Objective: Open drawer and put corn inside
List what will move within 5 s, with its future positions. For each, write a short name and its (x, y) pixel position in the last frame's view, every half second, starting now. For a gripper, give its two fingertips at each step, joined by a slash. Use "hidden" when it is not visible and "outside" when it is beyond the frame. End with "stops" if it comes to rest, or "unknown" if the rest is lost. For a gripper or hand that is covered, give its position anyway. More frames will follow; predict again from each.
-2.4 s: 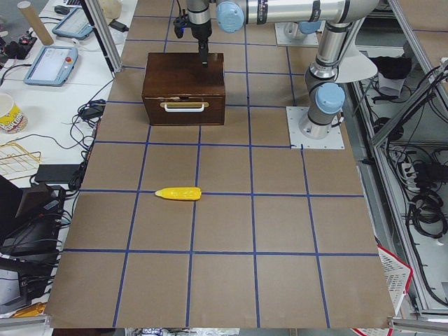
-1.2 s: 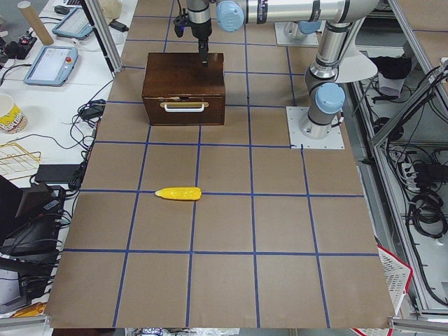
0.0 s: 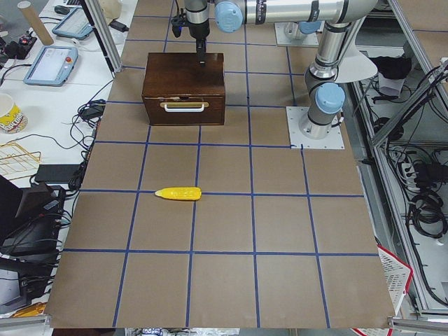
robot's left gripper: (203, 66)/(203, 52) (201, 65)/(201, 51) (196, 72)/(195, 56) (188, 90)/(188, 74) (182, 106)/(185, 88) (178, 117)/(182, 98) (179, 120)/(182, 101) (180, 123)/(182, 104) (181, 126)/(183, 107) (182, 125)/(184, 106) (185, 127)/(187, 108)

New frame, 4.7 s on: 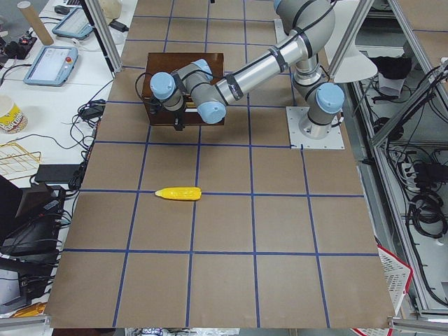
wooden drawer with white handle: (184, 109) (184, 109) (184, 111) (184, 113) (183, 115) (183, 117) (182, 119) stops
robot's left gripper: (183, 126)/(185, 107) (186, 127)/(187, 109) (186, 130)/(188, 112) (185, 137)/(187, 118) (185, 141)/(187, 122) (182, 143)/(185, 124) (182, 152)/(185, 133) (179, 154)/(183, 135) stops

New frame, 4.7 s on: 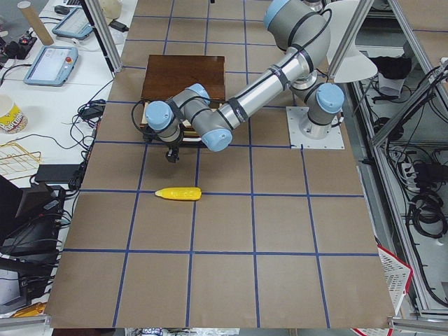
yellow corn cob: (179, 193) (179, 193) (179, 193) (179, 193) (179, 193) (179, 193) (179, 193) (179, 192) (179, 190) (178, 185) (174, 157)
robot's left gripper: (177, 157)/(183, 138) (177, 157)/(183, 137) (175, 170)/(180, 149) (176, 184)/(179, 163) (177, 191)/(179, 171) (180, 195)/(181, 175) (179, 201)/(180, 181) (180, 203)/(181, 184) (182, 200)/(182, 191) (181, 190)/(182, 184) (177, 168)/(177, 162)

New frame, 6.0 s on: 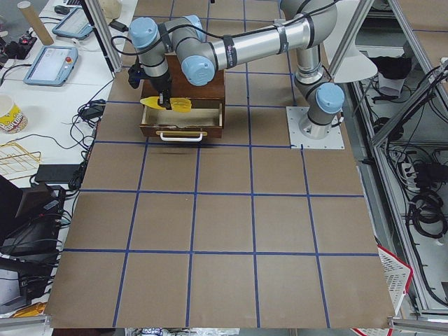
yellow corn cob: (167, 104) (171, 109) (174, 113) (176, 116) stops
robot's left gripper: (171, 109)/(171, 104) (175, 113)/(176, 108) (178, 117)/(178, 113) (179, 121)/(180, 113) (179, 122)/(179, 108) (179, 117)/(180, 100) (176, 107)/(178, 90) (179, 75)/(181, 60) (191, 58)/(194, 44) (202, 62)/(206, 48) (207, 66)/(210, 52)

